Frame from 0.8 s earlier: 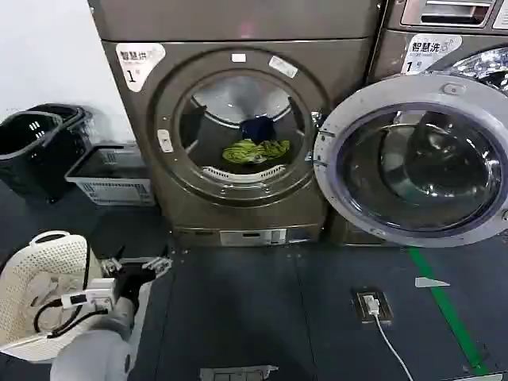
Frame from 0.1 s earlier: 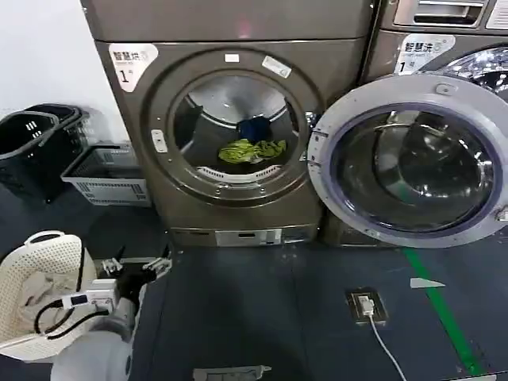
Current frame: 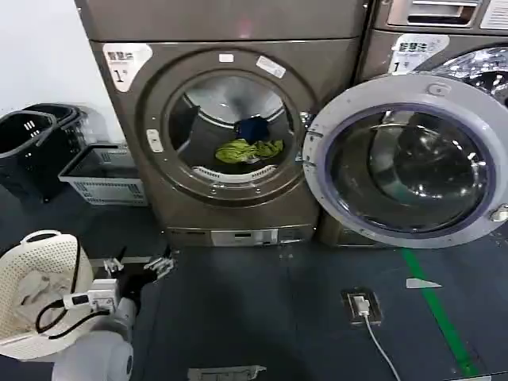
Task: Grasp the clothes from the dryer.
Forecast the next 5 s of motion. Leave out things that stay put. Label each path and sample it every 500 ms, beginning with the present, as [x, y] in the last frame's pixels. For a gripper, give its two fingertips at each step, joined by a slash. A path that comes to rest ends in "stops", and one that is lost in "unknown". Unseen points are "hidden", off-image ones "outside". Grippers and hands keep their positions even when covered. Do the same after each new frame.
green striped garment: [248, 151] [236, 151] [226, 152] [223, 154] [224, 160] [226, 168] [227, 175] [228, 183] [224, 193] [223, 203] [220, 215]
robot's left gripper: [147, 245]/[179, 245] [151, 244]/[182, 245] [155, 244]/[186, 245] [159, 245]/[189, 246] [162, 245]/[192, 247] [163, 245]/[193, 247] stops

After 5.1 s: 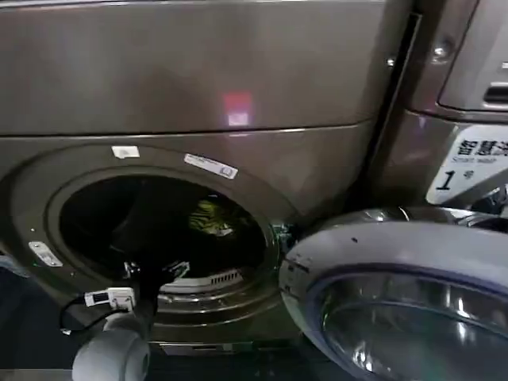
green striped garment: [219, 217] [219, 218] [220, 219] [220, 219] [220, 219] [220, 219] [220, 219] [223, 216] [226, 214] [217, 199] hidden
robot's left gripper: [167, 244]/[196, 246] [176, 217]/[202, 219] [189, 174]/[212, 177] [209, 161]/[225, 175] [230, 191]/[229, 213] [229, 213]/[224, 234] [223, 216]/[219, 236] [226, 224]/[226, 224] [227, 228]/[227, 228] [240, 200]/[240, 200] [230, 152]/[230, 152]

